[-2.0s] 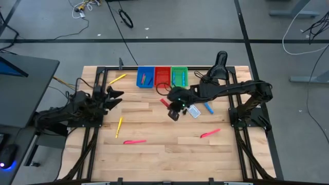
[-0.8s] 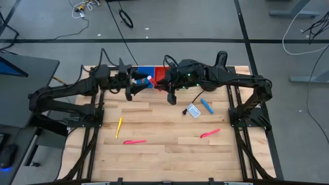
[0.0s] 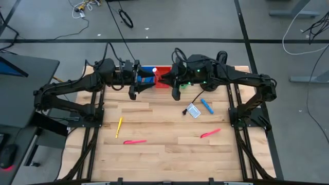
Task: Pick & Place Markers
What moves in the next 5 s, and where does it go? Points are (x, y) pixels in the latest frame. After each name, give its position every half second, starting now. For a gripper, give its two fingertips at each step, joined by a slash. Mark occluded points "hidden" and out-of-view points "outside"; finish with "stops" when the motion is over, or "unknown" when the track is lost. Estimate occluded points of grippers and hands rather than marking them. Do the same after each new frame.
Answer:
robot's left gripper: (156, 75)/(156, 84) (159, 73)/(159, 82) (161, 72)/(161, 80) (162, 75)/(162, 78) (162, 80)/(162, 83) (163, 79)/(163, 82) (162, 77)/(162, 79) (161, 75)/(161, 76) (161, 76)/(161, 77) (161, 76)/(161, 77) (157, 72)/(160, 80)
robot's right gripper: (159, 81)/(159, 79) (159, 81)/(159, 79) (158, 81)/(159, 79) (158, 81)/(159, 79) (160, 87)/(161, 81) (168, 92)/(169, 91) (162, 81)/(164, 85) (159, 83)/(162, 86) (152, 84)/(155, 86) (153, 85)/(155, 86) (158, 83)/(159, 83)

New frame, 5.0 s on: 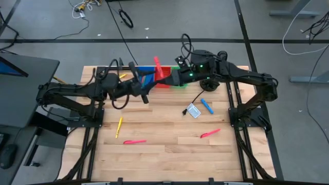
red marker: (159, 70) (175, 56) (182, 51) (182, 47) (181, 45) (180, 54) (179, 64) (178, 73) (178, 76) stops
robot's left gripper: (157, 72)/(160, 81) (159, 79)/(161, 89) (156, 80)/(158, 90) (157, 84)/(158, 94) (156, 84)/(158, 94) (156, 83)/(158, 92) (156, 83)/(158, 93) stops
robot's right gripper: (159, 82)/(159, 82) (171, 68)/(173, 67) (179, 61)/(181, 61) (179, 53)/(181, 53) (181, 55)/(183, 55) (186, 63)/(188, 63) (182, 70)/(184, 70) (177, 77)/(179, 77) (177, 80)/(178, 80) (177, 82)/(178, 82) (176, 83)/(180, 83)

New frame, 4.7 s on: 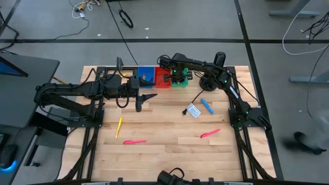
robot's left gripper: (156, 84)/(158, 94) (156, 87)/(157, 96) (156, 87)/(157, 96) (156, 87)/(157, 96) (156, 87)/(157, 96) (157, 88)/(157, 98) stops
robot's right gripper: (178, 83)/(179, 83) (174, 83)/(180, 83) (174, 81)/(180, 80) (172, 79)/(178, 78) (173, 92)/(178, 88) (171, 109)/(172, 101) (183, 111)/(182, 103) (204, 112)/(204, 105) (208, 110)/(210, 104) (205, 106)/(210, 102) (205, 106)/(211, 102)

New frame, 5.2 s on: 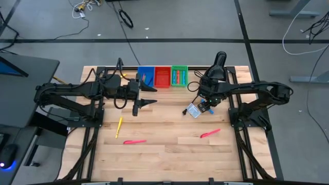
blue marker: (207, 106) (207, 106) (207, 106) (195, 102) (180, 97) (172, 92) (167, 90) (159, 92) (155, 92) stops
robot's left gripper: (158, 91)/(157, 101) (158, 91)/(157, 101) (158, 91)/(157, 101) (158, 91)/(157, 101) (157, 89)/(158, 99) (157, 88)/(158, 97) (157, 87)/(158, 96) (158, 84)/(158, 93) (158, 84)/(158, 93) (158, 90)/(158, 92) (158, 91)/(158, 94)
robot's right gripper: (205, 108)/(211, 105) (206, 109)/(210, 107) (207, 108)/(208, 107) (196, 104)/(197, 104) (180, 99)/(180, 98) (170, 95)/(170, 94) (168, 92)/(168, 91) (157, 93)/(157, 92) (154, 95)/(154, 94) (154, 95)/(154, 93) (157, 101)/(156, 97)

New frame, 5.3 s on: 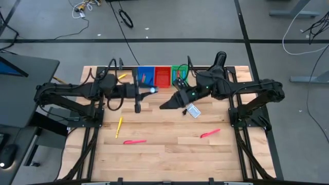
blue marker: (153, 90) (154, 91) (155, 91) (155, 90) (155, 89) (155, 90) (155, 86) (156, 78) (159, 72) (171, 64) (189, 46)
robot's left gripper: (158, 89)/(158, 92) (158, 92)/(158, 94) (159, 91)/(159, 93) (158, 90)/(158, 92) (158, 90)/(158, 92) (158, 89)/(158, 93) (157, 87)/(157, 97) (150, 82)/(152, 95) (147, 81)/(149, 90) stops
robot's right gripper: (160, 107)/(160, 108) (157, 99)/(158, 104) (156, 93)/(157, 100) (153, 92)/(154, 98) (152, 94)/(153, 98) (152, 94)/(153, 96) (152, 92)/(152, 94) (154, 84)/(154, 85) (156, 81)/(156, 80) (166, 70)/(167, 68) (192, 48)/(194, 47)

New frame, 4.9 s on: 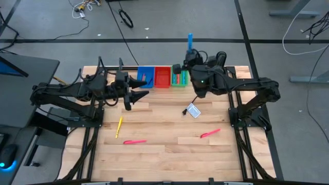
blue marker: (190, 47) (185, 44) (180, 41) (178, 39) (180, 45) (181, 58) (181, 69) (180, 75) stops
robot's right gripper: (187, 51)/(189, 50) (199, 37)/(201, 37) (184, 36)/(186, 35) (178, 42)/(180, 42) (179, 54)/(181, 54) (180, 68)/(182, 68) (180, 74)/(181, 74) (180, 79)/(182, 79) (180, 81)/(182, 81) (177, 81)/(183, 81) (174, 79)/(181, 78)

